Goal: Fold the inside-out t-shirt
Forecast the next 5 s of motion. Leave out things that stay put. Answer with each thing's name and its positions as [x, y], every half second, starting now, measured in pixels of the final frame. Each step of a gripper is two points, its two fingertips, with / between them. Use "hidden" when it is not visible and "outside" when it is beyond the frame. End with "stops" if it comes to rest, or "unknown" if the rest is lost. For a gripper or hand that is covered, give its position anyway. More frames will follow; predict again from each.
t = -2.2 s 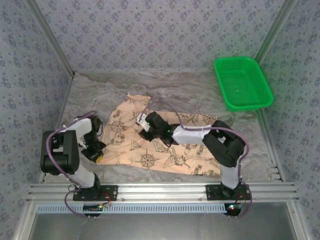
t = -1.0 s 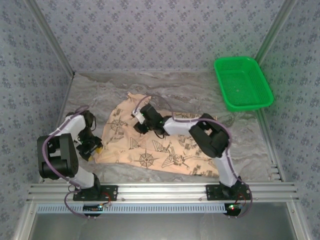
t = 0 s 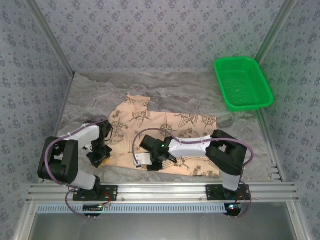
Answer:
peach patterned t-shirt: [161, 140] [161, 140] [161, 140] [162, 140] [162, 140] [162, 140] [163, 134] [165, 136] [165, 142] [163, 143] [162, 142]
robot's left gripper: [99, 166]/[103, 163] [95, 157]/[101, 151] [108, 102]/[120, 98] [123, 96]/[133, 94] [130, 98]/[138, 95] [135, 99]/[135, 99] [135, 82]/[135, 82] [139, 103]/[139, 103] [121, 117]/[134, 126] [117, 120]/[130, 118] [117, 126]/[122, 124]
robot's right gripper: [150, 168]/[149, 166] [155, 165]/[154, 157] [187, 99]/[198, 93] [212, 107]/[222, 108] [214, 117]/[221, 117] [215, 118]/[215, 118] [217, 107]/[217, 107] [219, 117]/[219, 117] [222, 134]/[232, 135] [207, 126]/[216, 126] [211, 132]/[214, 134]

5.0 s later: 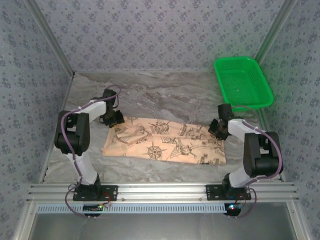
peach patterned t-shirt: [162, 142] [156, 136] stops
robot's left gripper: [116, 126]/[121, 124] [105, 132]/[114, 126] [129, 139]/[140, 139] [127, 141]/[127, 141] [117, 145]/[127, 143] [115, 143]/[124, 141] [118, 141]/[118, 141] [118, 140]/[118, 140] [117, 143]/[117, 143] stops
robot's right gripper: [211, 132]/[214, 134] [201, 113]/[208, 116] [206, 120]/[211, 123] [206, 122]/[206, 123] [206, 129]/[213, 131] [205, 125]/[210, 126] [207, 122]/[208, 123] [208, 131]/[213, 131] [205, 119]/[211, 120] [206, 123]/[206, 123] [206, 124]/[209, 125]

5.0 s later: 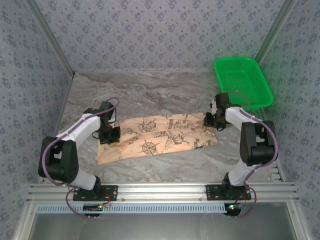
peach patterned t-shirt: [155, 136] [155, 136] [155, 136] [155, 136] [158, 131] [161, 128] stops
robot's left gripper: [116, 143]/[116, 143] [115, 143]/[115, 143] [111, 140]/[120, 135] [119, 131]/[127, 128] [124, 148]/[133, 146] [140, 140]/[152, 139] [115, 145]/[123, 140] [117, 146]/[121, 143] stops
robot's right gripper: [206, 124]/[210, 125] [208, 126]/[208, 126] [206, 128]/[211, 129] [179, 127]/[183, 127] [179, 111]/[183, 111] [170, 106]/[176, 106] [138, 137]/[146, 134] [141, 140]/[143, 139] [146, 141]/[153, 137] [137, 143]/[140, 140] [162, 145]/[167, 142]

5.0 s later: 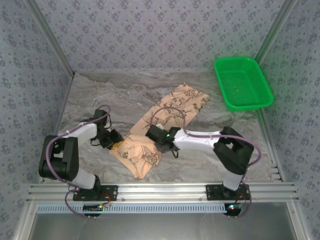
peach patterned t-shirt: [161, 129] [159, 130] [166, 127] [171, 125] [171, 125] [173, 127] [172, 129] [171, 131] [171, 131] [171, 131] [169, 134]
robot's left gripper: [118, 146]/[122, 143] [114, 148]/[120, 144] [121, 153]/[130, 150] [146, 160]/[154, 159] [154, 151]/[162, 153] [166, 156]/[173, 161] [171, 161]/[177, 166] [168, 146]/[170, 161] [161, 166]/[158, 182] [164, 169]/[161, 181] [162, 175]/[162, 175]
robot's right gripper: [163, 145]/[168, 142] [153, 139]/[160, 135] [158, 137]/[163, 135] [173, 125]/[180, 122] [181, 99]/[188, 100] [167, 95]/[174, 96] [153, 93]/[160, 93] [188, 80]/[196, 76] [197, 156]/[195, 139] [200, 171]/[194, 153] [197, 167]/[197, 167]

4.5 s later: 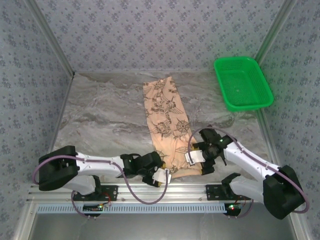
peach patterned t-shirt: [171, 131] [169, 134] [167, 137] [166, 145] [164, 146] [163, 141] [163, 140] [163, 140] [163, 140] [164, 140] [162, 134]
robot's left gripper: [164, 169]/[161, 181] [162, 175]/[162, 175] [157, 167]/[157, 167] [144, 135]/[144, 135] [143, 123]/[143, 123] [142, 104]/[149, 107] [129, 101]/[143, 99] [122, 111]/[139, 110] [139, 120]/[150, 117] [151, 119]/[159, 118] [154, 120]/[154, 120]
robot's right gripper: [200, 170]/[194, 153] [197, 167]/[197, 167] [196, 169]/[196, 169] [190, 149]/[190, 149] [182, 133]/[182, 133] [181, 114]/[182, 111] [189, 106]/[196, 103] [191, 111]/[203, 111] [180, 113]/[187, 113] [180, 118]/[185, 119] [179, 118]/[180, 118]

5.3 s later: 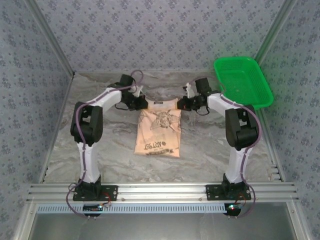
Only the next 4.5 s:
peach patterned t-shirt: [159, 129] [151, 100] [151, 124] [151, 134] [152, 133] [158, 139] [165, 150] [161, 156] [157, 154] [154, 146]
robot's left gripper: [148, 108]/[148, 108] [143, 111]/[148, 115] [126, 133]/[141, 139] [146, 134]/[148, 154] [146, 148]/[142, 163] [144, 155]/[144, 155] [157, 159]/[157, 159] [148, 152]/[149, 152] [139, 150]/[140, 150] [132, 144]/[134, 143]
robot's right gripper: [176, 107]/[177, 107] [172, 111]/[176, 106] [180, 145]/[183, 131] [181, 151]/[179, 136] [178, 156]/[174, 142] [176, 149]/[176, 149] [191, 156]/[191, 156] [182, 146]/[182, 146] [175, 139]/[175, 139] [170, 132]/[171, 131]

